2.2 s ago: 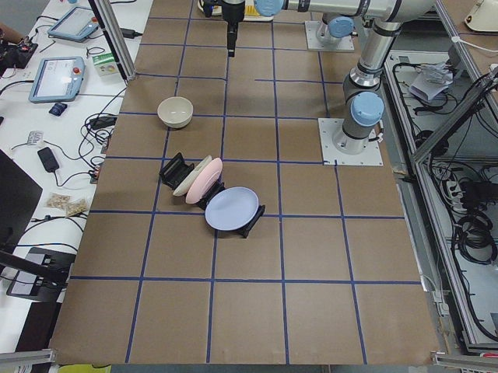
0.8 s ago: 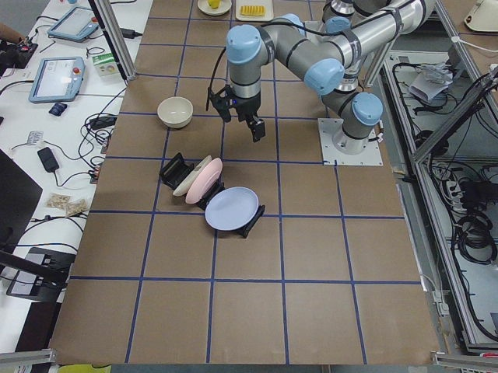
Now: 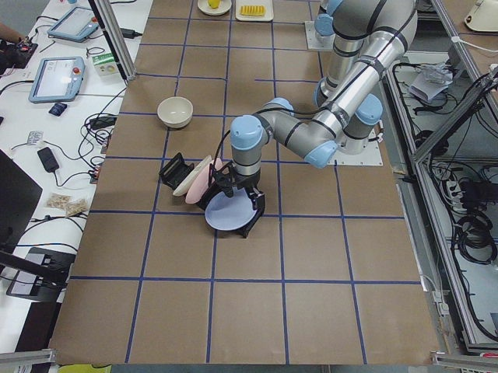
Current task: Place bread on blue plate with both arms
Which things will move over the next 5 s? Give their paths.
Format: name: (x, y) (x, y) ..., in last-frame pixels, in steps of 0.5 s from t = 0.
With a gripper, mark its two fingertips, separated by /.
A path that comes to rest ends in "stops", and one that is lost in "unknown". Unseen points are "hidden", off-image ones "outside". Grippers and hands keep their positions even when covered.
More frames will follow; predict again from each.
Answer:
blue plate: (232, 208) (232, 208) (232, 208) (232, 208) (232, 208) (232, 208) (233, 208) (237, 189) (242, 167) (248, 146) (243, 121)
right gripper: (254, 210)/(261, 201) (254, 220)/(260, 212) (253, 229)/(259, 223) (251, 228)/(256, 223) (250, 227)/(254, 222) (248, 225)/(251, 222) (248, 225)/(251, 222) (254, 207)/(258, 204) (261, 186)/(265, 184) (268, 166)/(272, 163) (261, 138)/(265, 136)

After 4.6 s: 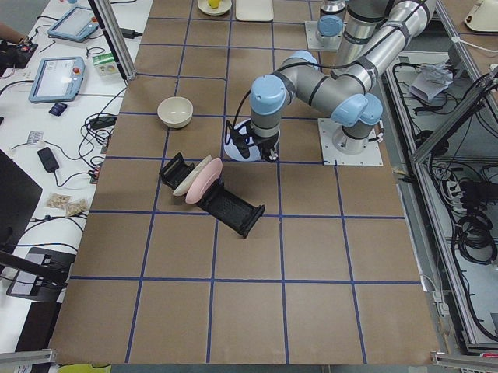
blue plate: (249, 141) (241, 115) (233, 90) (229, 77) stops
yellow ridged bread: hidden hidden hidden hidden hidden (230, 38) (232, 52) (235, 65) (236, 74) (235, 77) (235, 78)
right gripper: (270, 161)/(274, 159) (258, 132)/(262, 130) (247, 103)/(250, 101) (239, 87)/(243, 85) (235, 86)/(240, 84) (232, 86)/(237, 82) (232, 81)/(235, 77) (231, 76)/(233, 72) (230, 72)/(231, 68) (229, 70)/(229, 67) (227, 68)/(227, 65)
left gripper: outside outside outside outside outside (226, 40)/(226, 36) (228, 54)/(229, 49) (230, 68)/(231, 62) (231, 74)/(232, 68) (229, 70)/(230, 64) (229, 68)/(229, 61)

